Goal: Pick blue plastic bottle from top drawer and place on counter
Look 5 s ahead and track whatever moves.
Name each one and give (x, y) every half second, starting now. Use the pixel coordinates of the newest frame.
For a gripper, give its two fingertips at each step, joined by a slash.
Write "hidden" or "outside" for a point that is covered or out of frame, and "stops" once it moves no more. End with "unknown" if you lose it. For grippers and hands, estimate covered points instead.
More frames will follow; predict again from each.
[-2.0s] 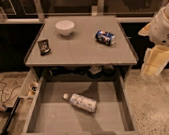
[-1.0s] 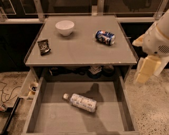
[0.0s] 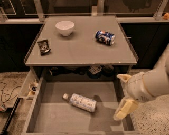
robot gripper with yellow fingers: (116, 119)/(117, 76) (108, 119)/(111, 79) (108, 117)/(112, 77) (100, 115)/(106, 80) (93, 113)/(100, 80) (89, 115)/(96, 83) (86, 119)/(93, 88) (83, 121)/(91, 91) (83, 118)/(90, 94) (83, 114)/(88, 97) (83, 112)/(88, 97)

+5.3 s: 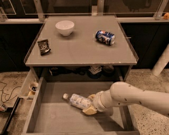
clear plastic bottle with blue label: (80, 102) (81, 95) (81, 88) (83, 79) (87, 67) (92, 54) (95, 40) (94, 39) (91, 39) (88, 40) (88, 41)
robot gripper with yellow fingers: (83, 111)/(88, 98) (85, 105)/(90, 90) (88, 99)/(91, 82) (91, 90)/(94, 72) (95, 78)/(98, 60) (100, 65)/(104, 46) (103, 51)/(107, 33) (100, 49)/(104, 33) (97, 48)/(100, 34) (94, 48)/(97, 36) (93, 48)/(97, 37)

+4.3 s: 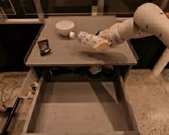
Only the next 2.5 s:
robot gripper with yellow fingers: (94, 48)/(97, 36) (93, 48)/(97, 37) (92, 49)/(97, 38) (93, 49)/(98, 38) (92, 49)/(97, 38) (91, 52)/(100, 36)

